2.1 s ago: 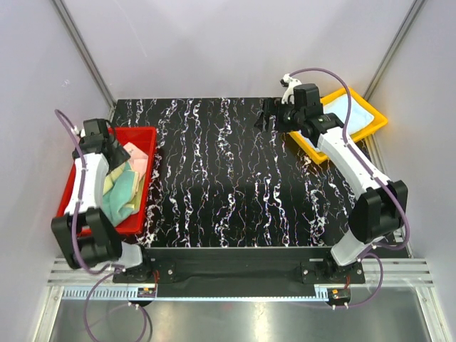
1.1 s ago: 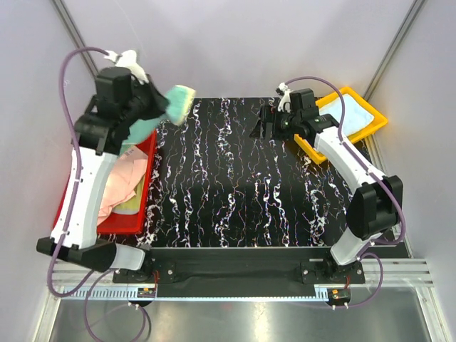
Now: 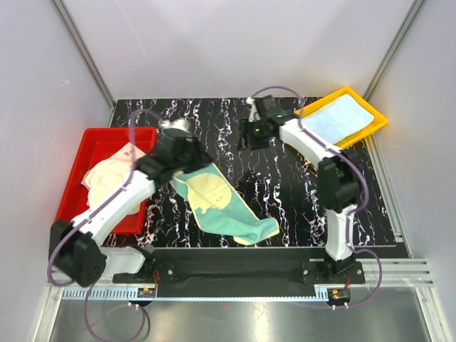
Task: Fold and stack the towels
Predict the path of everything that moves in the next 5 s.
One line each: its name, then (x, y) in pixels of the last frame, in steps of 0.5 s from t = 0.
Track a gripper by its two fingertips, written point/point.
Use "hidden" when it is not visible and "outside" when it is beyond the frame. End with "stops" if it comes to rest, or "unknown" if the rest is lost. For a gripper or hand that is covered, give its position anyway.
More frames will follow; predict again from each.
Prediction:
robot's left gripper: (202, 165)/(212, 161) (160, 191)/(174, 181) (159, 192)/(172, 182) (159, 187)/(172, 177) (161, 180)/(174, 171) (175, 179)/(175, 179) (193, 158)/(193, 158) (186, 170)/(190, 169) (178, 178)/(184, 175) (174, 177)/(183, 172) (176, 169)/(182, 166)
robot's right gripper: (237, 149)/(250, 149) (206, 163)/(216, 161) (205, 162)/(215, 159) (209, 158)/(209, 158) (218, 162)/(218, 162) (227, 162)/(227, 162) (251, 150)/(251, 150) (234, 156)/(243, 155) (221, 162)/(230, 159) (224, 160)/(230, 158) (227, 160)/(231, 158)

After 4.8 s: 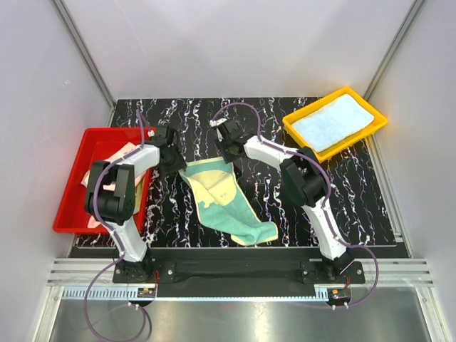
robot's left gripper: (175, 174)/(184, 170) (179, 169)/(179, 169) (180, 170)/(180, 170) (180, 170)/(180, 170) (182, 170)/(182, 170) (212, 161)/(212, 161) (212, 171)/(212, 171) (211, 172)/(211, 172) (209, 171)/(210, 170) (204, 169)/(208, 167) (202, 166)/(207, 164)
robot's right gripper: (225, 160)/(230, 158) (226, 162)/(234, 158) (224, 162)/(235, 157) (222, 163)/(228, 161) (226, 162)/(226, 162) (254, 158)/(254, 158) (248, 173)/(249, 173) (239, 172)/(248, 171) (244, 170)/(247, 170) (246, 169)/(251, 169) (249, 168)/(254, 167)

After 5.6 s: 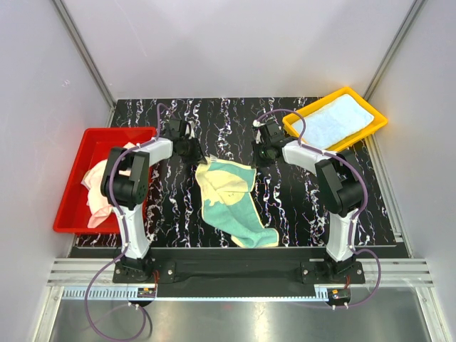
teal and yellow towel: (232, 203) (233, 200) (234, 157) (253, 168) (242, 176) (230, 159) (227, 152) (227, 162) (227, 165) stops
robot's left gripper: (204, 164)/(207, 163) (207, 160)/(207, 160) (200, 104)/(200, 104) (222, 145)/(222, 145) (214, 121)/(214, 121) (204, 107)/(204, 107) (202, 113)/(202, 113) (201, 141)/(201, 141) (192, 157)/(196, 156) (200, 148)/(207, 146) (207, 155)/(213, 153)
robot's right gripper: (253, 167)/(254, 167) (257, 161)/(258, 161) (274, 103)/(275, 103) (294, 148)/(295, 148) (273, 119)/(273, 119) (258, 100)/(259, 100) (255, 115)/(255, 114) (252, 142)/(252, 142) (251, 170)/(252, 169) stops

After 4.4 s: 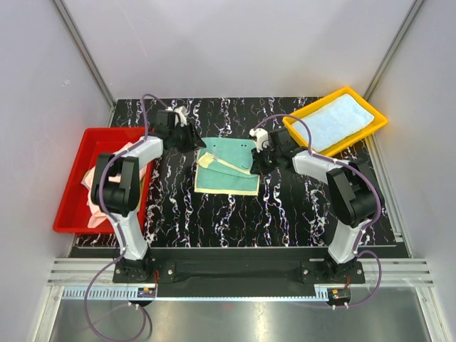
robot's left gripper: (199, 148)/(205, 146) (207, 153)/(212, 152) (206, 166)/(211, 165) (207, 174)/(212, 172) (203, 145)/(207, 143) (206, 155)/(206, 155) (209, 164)/(209, 164) (208, 170)/(208, 170) (207, 175)/(208, 175) (202, 159)/(207, 158) (208, 162)/(212, 161)
robot's right gripper: (251, 172)/(251, 172) (251, 172)/(252, 172) (252, 172)/(252, 172) (253, 176)/(255, 174) (251, 169)/(254, 168) (249, 166)/(252, 165) (250, 168)/(252, 167) (254, 168)/(258, 167) (247, 163)/(253, 163) (235, 174)/(242, 173) (232, 175)/(238, 174)

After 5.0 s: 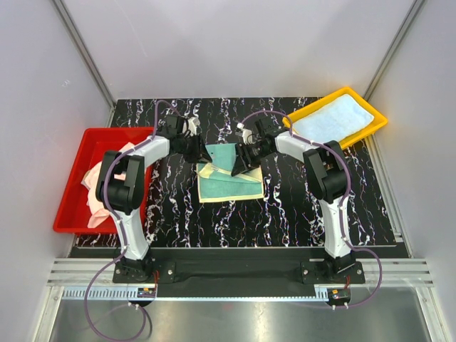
teal and yellow towel: (230, 173) (230, 175) (230, 176) (227, 177) (222, 177) (221, 180) stops
robot's left gripper: (208, 162)/(212, 161) (208, 169)/(212, 168) (203, 163)/(207, 162) (206, 161)/(209, 160) (206, 163)/(209, 162) (206, 163)/(209, 161) (206, 164)/(209, 162) (206, 165)/(209, 163) (206, 165)/(209, 163) (201, 163)/(205, 161) (188, 180)/(193, 178)
robot's right gripper: (232, 175)/(238, 174) (231, 182)/(237, 181) (230, 188)/(235, 187) (225, 182)/(231, 180) (216, 185)/(221, 182) (215, 190)/(220, 187) (213, 195)/(218, 191) (212, 198)/(217, 193) (209, 206)/(214, 201) (210, 206)/(215, 201) (235, 196)/(241, 195)

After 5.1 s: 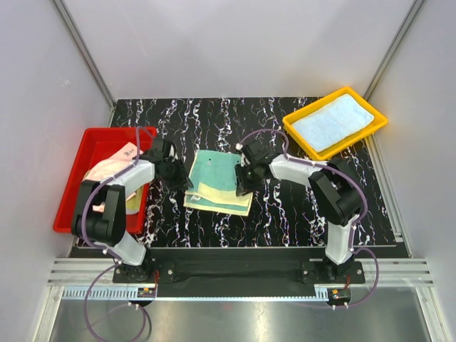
teal and yellow towel: (219, 183) (232, 180) stops
robot's left gripper: (189, 188)/(193, 186) (190, 189)/(196, 187) (197, 194)/(202, 192) (201, 196)/(205, 194) (203, 196)/(203, 196) (203, 194)/(203, 194) (203, 191)/(203, 191) stops
robot's right gripper: (237, 195)/(243, 194) (253, 186)/(259, 186) (260, 193)/(267, 193) stops

